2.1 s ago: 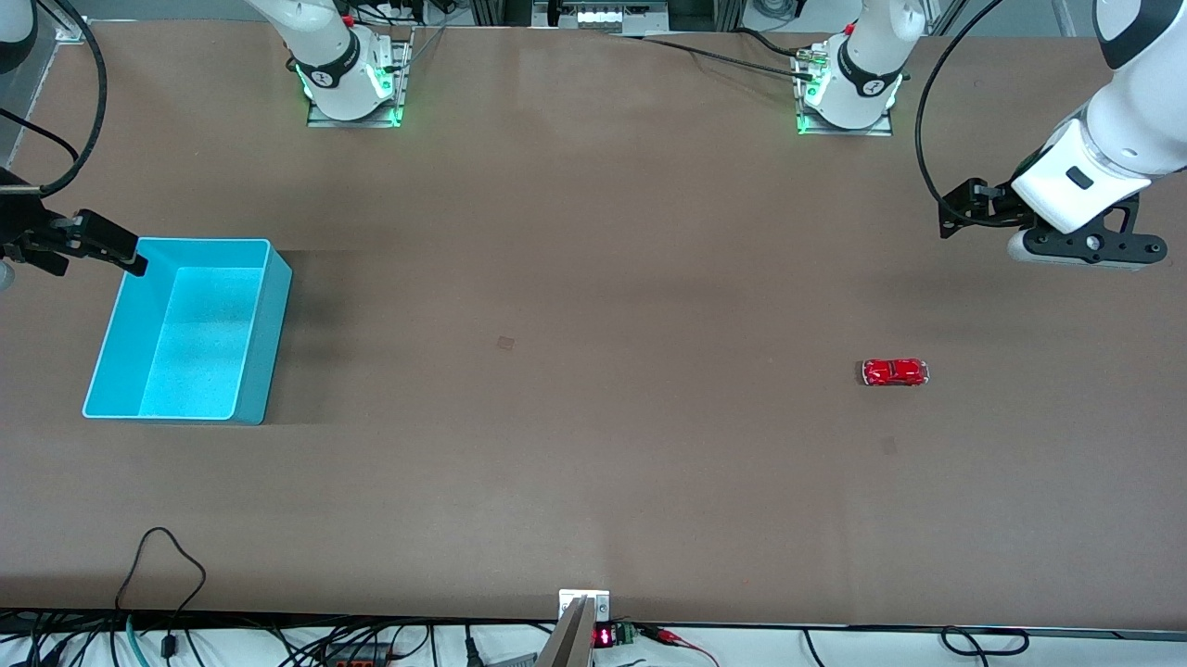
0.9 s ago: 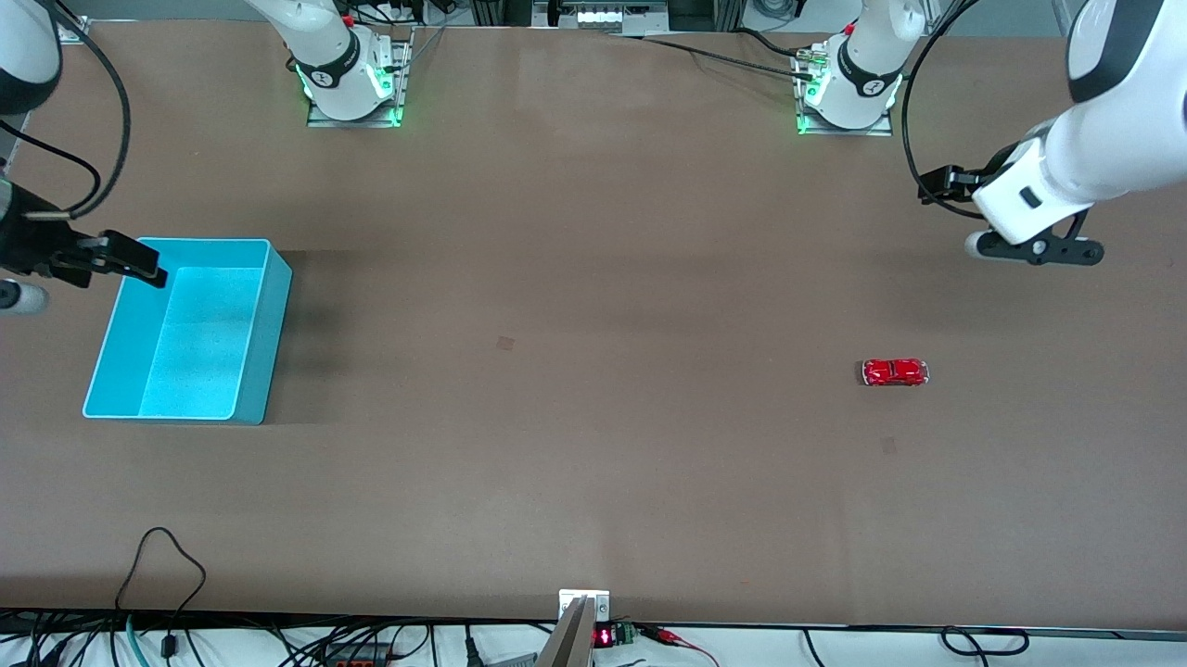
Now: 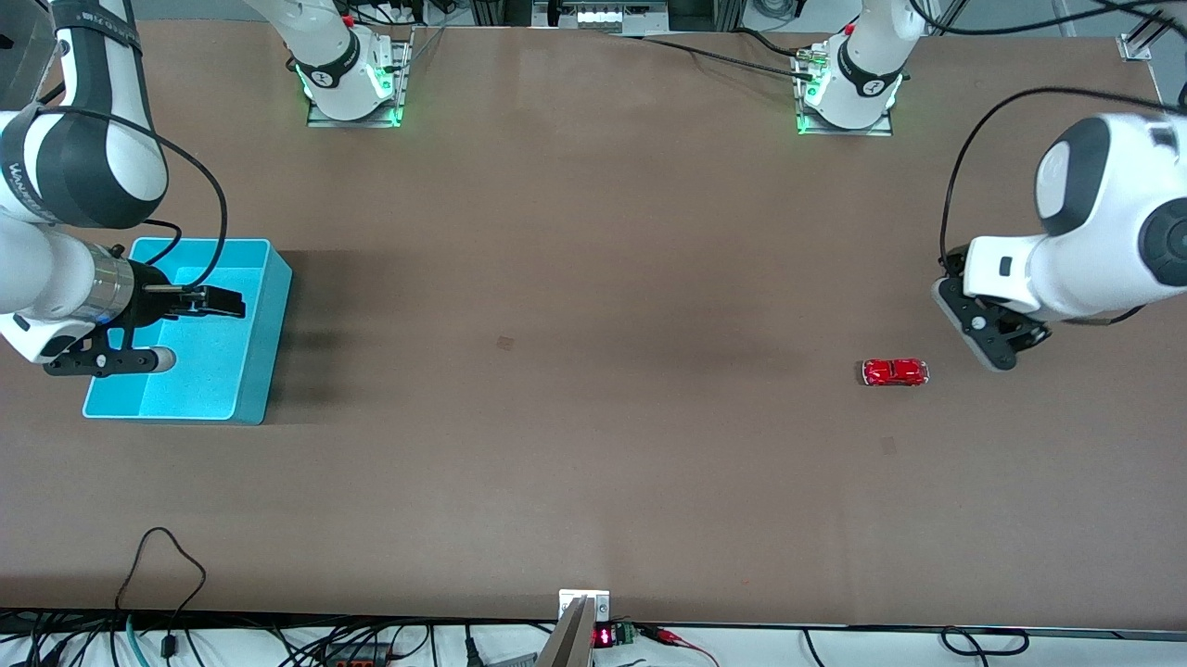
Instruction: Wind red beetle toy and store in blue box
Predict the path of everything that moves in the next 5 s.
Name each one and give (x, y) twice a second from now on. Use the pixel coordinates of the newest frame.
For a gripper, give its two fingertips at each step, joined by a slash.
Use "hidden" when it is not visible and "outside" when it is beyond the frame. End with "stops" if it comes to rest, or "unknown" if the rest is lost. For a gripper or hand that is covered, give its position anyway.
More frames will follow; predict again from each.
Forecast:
red beetle toy car: (894, 372) (894, 372) (894, 372) (894, 372) (899, 373) (928, 374) (967, 374) (929, 374) (772, 364) (554, 351) (389, 340)
robot's left gripper: (944, 283)/(982, 333) (918, 348)/(938, 398) (899, 347)/(913, 395) (897, 350)/(905, 389) (896, 362)/(900, 383) (915, 362)/(918, 383) (972, 364)/(975, 385) (969, 360)/(975, 402) (982, 345)/(992, 397) (1013, 308)/(1036, 362) (1007, 297)/(1047, 343)
robot's right gripper: (179, 313)/(239, 311) (182, 314)/(243, 311) (179, 314)/(241, 311) (176, 314)/(239, 310) (182, 314)/(244, 309) (182, 313)/(245, 309) (182, 313)/(245, 309) (184, 313)/(247, 308) (191, 312)/(254, 307) (198, 306)/(258, 296) (217, 302)/(274, 281)

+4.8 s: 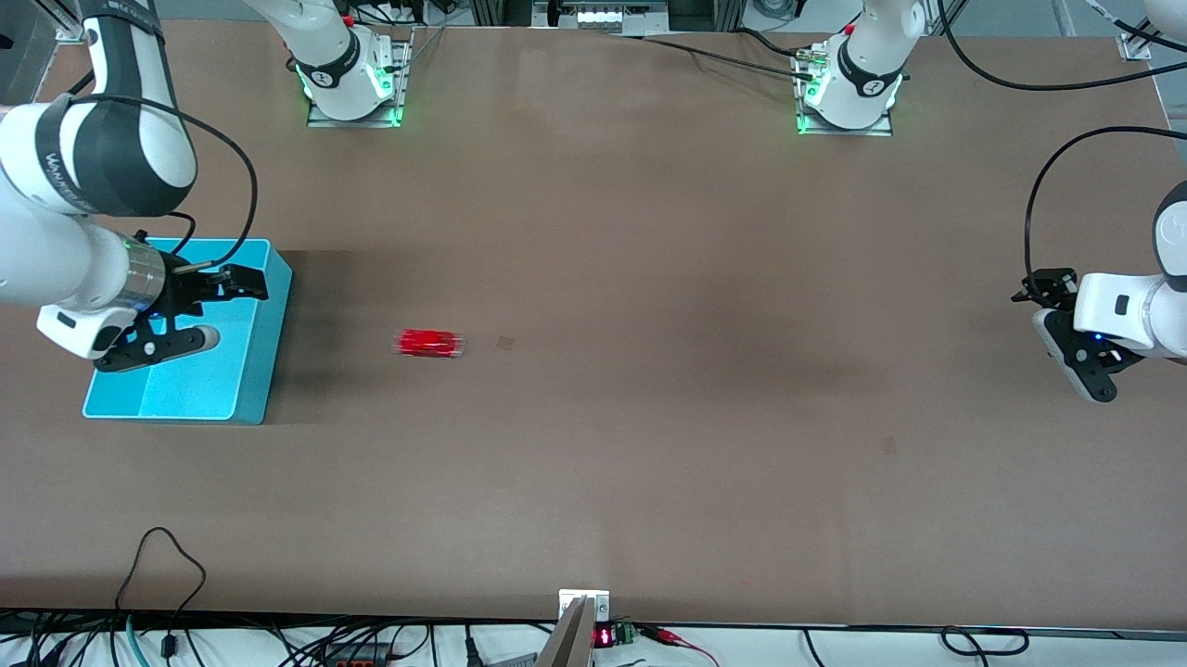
red beetle toy car: (428, 343) (334, 336) (317, 335) (317, 335) (317, 335) (317, 337) (319, 346) (309, 354) (218, 332) (169, 314) (206, 308)
robot's left gripper: (1018, 298)/(1052, 349) (986, 287)/(1032, 328) (969, 290)/(1024, 320) (965, 293)/(1024, 322) (934, 277)/(995, 308) (921, 269)/(984, 298) (917, 267)/(986, 287) (924, 248)/(999, 250) (935, 221)/(1009, 218) (930, 215)/(1003, 212) (922, 214)/(996, 212)
robot's right gripper: (202, 309)/(261, 293) (239, 299)/(286, 263) (264, 324)/(285, 275) (291, 349)/(302, 302) (309, 355)/(318, 310) (318, 355)/(325, 316) (321, 351)/(325, 329) (306, 371)/(318, 348) (196, 355)/(223, 341) (149, 320)/(175, 319) (197, 313)/(221, 314)

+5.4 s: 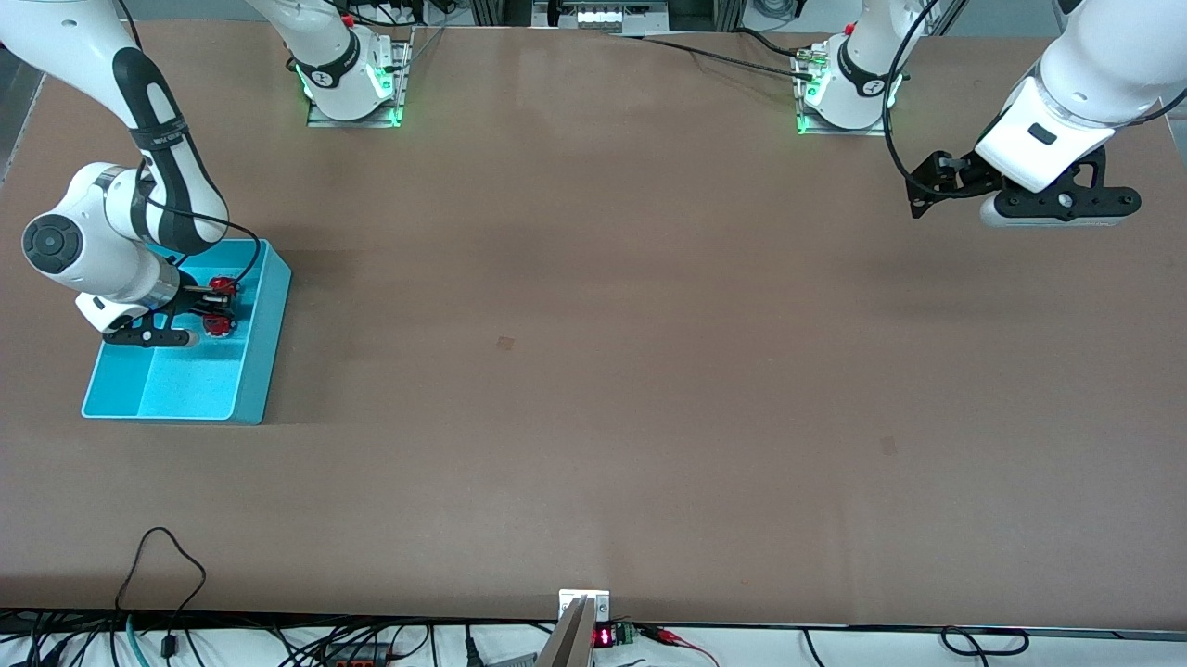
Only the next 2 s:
robot's right gripper: (208, 313)/(232, 314) (170, 311)/(221, 313) (85, 286)/(151, 285) (42, 248)/(119, 244) (34, 233)/(112, 228)

